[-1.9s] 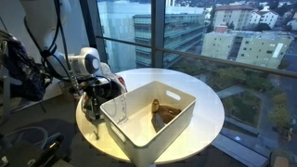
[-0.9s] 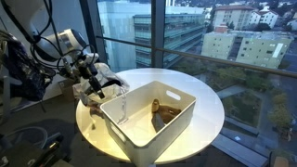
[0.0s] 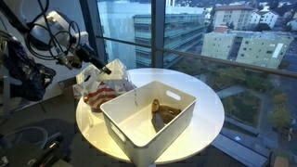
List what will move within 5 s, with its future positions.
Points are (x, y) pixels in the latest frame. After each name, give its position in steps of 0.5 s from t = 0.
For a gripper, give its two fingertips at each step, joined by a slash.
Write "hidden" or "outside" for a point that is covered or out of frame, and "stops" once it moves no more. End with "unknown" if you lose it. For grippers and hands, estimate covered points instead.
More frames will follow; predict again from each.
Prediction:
gripper: (111, 72)/(111, 72) (114, 71)/(118, 74) (118, 69)/(122, 72) (127, 67)/(128, 66) (133, 86)/(137, 80) (134, 102)/(142, 94) (133, 107)/(142, 99) (141, 113)/(151, 105) (148, 118)/(157, 109) (154, 123)/(163, 114) (156, 127)/(165, 118)

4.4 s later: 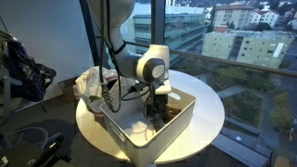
dark grey rectangular block: (158, 123) (158, 123) (158, 123) (158, 123) (160, 116) (158, 95) (133, 76) (106, 71) (103, 76) (107, 80) hidden
gripper: (153, 122)/(162, 113) (155, 126)/(164, 117) (158, 126)/(164, 121) (159, 126)/(161, 124) (159, 120)/(162, 118) (159, 99)/(161, 97) (132, 79)/(134, 76) (105, 74)/(106, 72) (104, 79)/(104, 78) (111, 86)/(111, 84) (110, 83)/(109, 78)

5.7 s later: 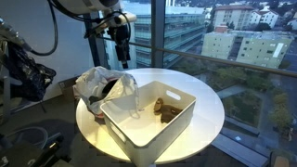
gripper: (127, 68)/(129, 61) (148, 89)/(150, 80) (157, 101)/(159, 92) (160, 112)/(162, 103) (157, 122)/(158, 113) (157, 123)/(158, 118) (158, 122)/(158, 122) (159, 120)/(159, 119) (159, 118)/(160, 115) (159, 118)/(160, 110) (163, 123)/(163, 113)

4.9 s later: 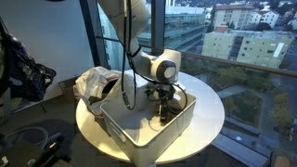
brown plush animal: (168, 112) (168, 113) (168, 113) (166, 111) (163, 105) (164, 94) (158, 78) (138, 66) (116, 63) (102, 66) (106, 75)
gripper: (163, 122)/(163, 113) (164, 125)/(163, 116) (164, 121)/(164, 118) (163, 120)/(163, 119) (159, 112)/(158, 111) (158, 97)/(158, 96) (153, 80)/(153, 79) (133, 70)/(133, 69) (113, 67)/(112, 66) (99, 70)/(98, 68) (103, 81)/(103, 80)

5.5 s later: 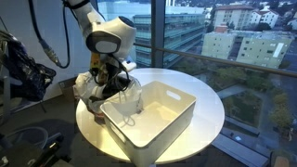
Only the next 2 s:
gripper: (108, 88)/(108, 86) (110, 94)/(109, 85) (118, 87)/(117, 76) (127, 84)/(126, 73) (129, 83)/(127, 72)

